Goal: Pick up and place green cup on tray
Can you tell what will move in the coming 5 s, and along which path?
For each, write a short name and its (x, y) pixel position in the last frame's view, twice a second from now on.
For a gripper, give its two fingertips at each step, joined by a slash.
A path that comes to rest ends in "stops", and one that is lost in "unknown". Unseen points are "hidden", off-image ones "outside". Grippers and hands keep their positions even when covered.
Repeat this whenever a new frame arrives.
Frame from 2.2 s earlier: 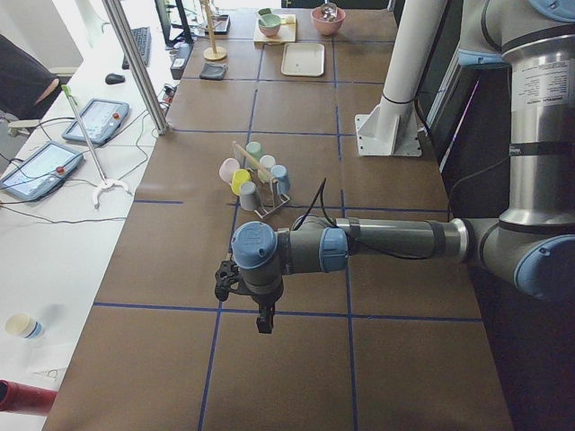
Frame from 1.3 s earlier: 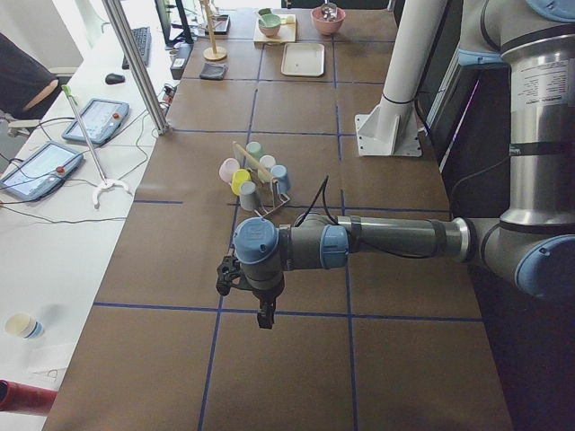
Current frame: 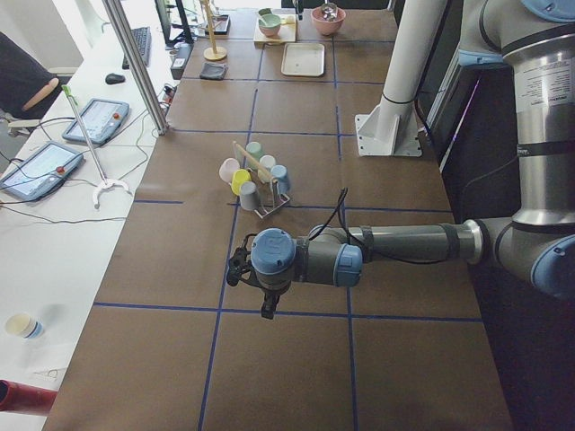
cream rectangular tray: (303, 59) (303, 59) (303, 59) (303, 59) (303, 59) (303, 59) (303, 59) (303, 59) (297, 64) (291, 71) (289, 96)
robot's left gripper: (272, 309)/(280, 277) (271, 306)/(280, 274) (271, 306)/(279, 274) (271, 305)/(279, 273) (271, 305)/(278, 273) (271, 305)/(278, 273) (271, 304)/(278, 272) (270, 303)/(278, 271) (269, 299)/(277, 267) (267, 295)/(276, 264) (265, 293)/(274, 261)
robot's right gripper: (301, 21)/(299, 15) (305, 34)/(303, 27) (305, 42)/(305, 36) (306, 45)/(306, 39) (304, 47)/(304, 41) (304, 47)/(304, 42) (304, 48)/(304, 44) (305, 47)/(305, 46) (301, 46)/(301, 45) (290, 54)/(290, 54) (289, 81)/(289, 81)

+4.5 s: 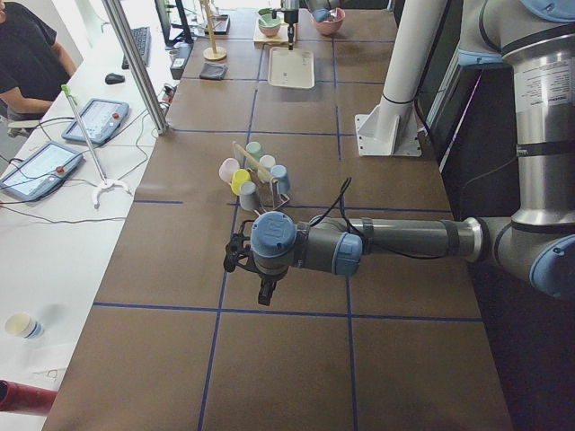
cream rectangular tray: (291, 68) (289, 94) (290, 116) (295, 129) (297, 132) stops
robot's left gripper: (267, 296)/(276, 264) (265, 293)/(275, 262) (262, 289)/(272, 258) (260, 287)/(270, 256) (259, 286)/(270, 255) (249, 257)/(264, 230) (246, 189)/(268, 173) (245, 137)/(268, 129) (259, 129)/(281, 133) (263, 128)/(282, 143) (263, 125)/(276, 142)
robot's right gripper: (291, 52)/(291, 52) (288, 79)/(288, 78) (293, 100)/(293, 99) (297, 109)/(297, 109) (299, 111)/(299, 110) (296, 107)/(297, 102) (289, 92)/(292, 85) (288, 80)/(292, 73) (284, 58)/(286, 51) (281, 34)/(283, 27) (281, 33)/(283, 26)

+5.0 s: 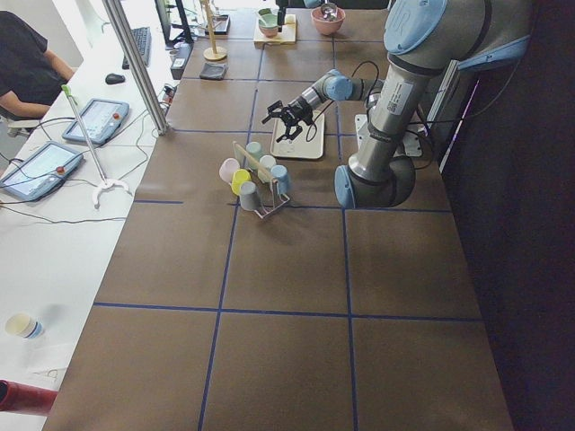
pale green cup: (252, 154) (252, 154) (252, 153) (252, 153) (252, 153) (252, 153) (252, 153) (252, 153) (251, 151) (250, 142) (252, 124)
robot's left gripper: (263, 126)/(276, 143) (259, 137)/(271, 152) (255, 142)/(266, 157) (250, 145)/(261, 160) (245, 147)/(257, 162) (244, 148)/(255, 163) (244, 150)/(255, 165) (244, 152)/(254, 166) (243, 152)/(253, 164) (240, 144)/(248, 155) (242, 126)/(250, 139)

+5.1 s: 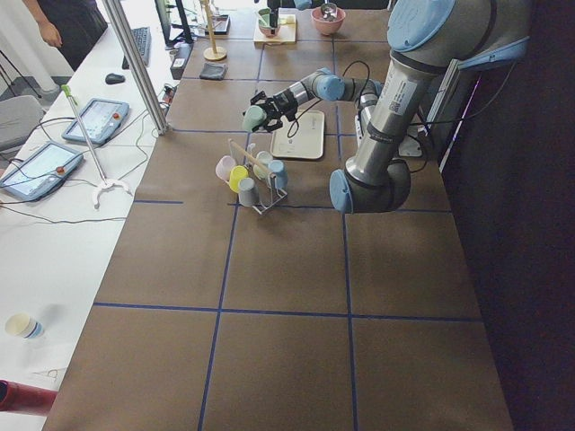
pale green cup: (253, 119) (261, 107) (268, 96) (275, 95) (282, 104) (288, 112) (290, 115) (291, 120) (291, 124) stops
robot's left gripper: (243, 118)/(251, 132) (251, 102)/(261, 116) (260, 98)/(269, 98) (267, 105)/(276, 96) (274, 116)/(282, 107) (281, 116)/(290, 109) (282, 119)/(292, 112) (283, 122)/(292, 115) (283, 124)/(294, 116) (284, 125)/(295, 116) (284, 114)/(297, 107)

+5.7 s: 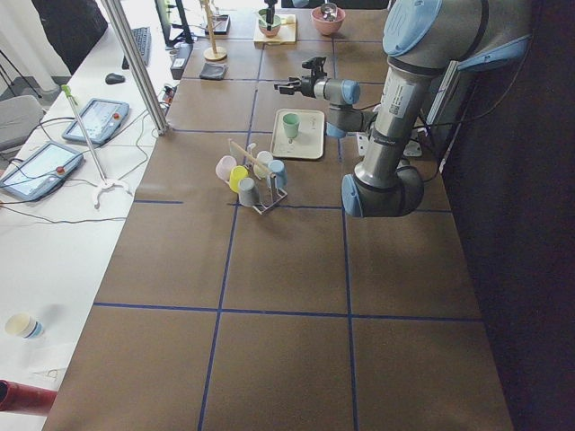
robot's left gripper: (275, 87)/(289, 80) (252, 85)/(266, 80) (217, 98)/(230, 93) (195, 166)/(211, 154) (199, 227)/(213, 205) (227, 287)/(235, 256) (258, 312)/(260, 279) (263, 310)/(264, 278) (269, 309)/(273, 276) stops
robot's right gripper: (270, 32)/(272, 26) (270, 31)/(272, 25) (270, 30)/(272, 24) (270, 30)/(271, 23) (271, 20)/(272, 14) (280, 16)/(280, 9) (282, 13)/(283, 6) stops

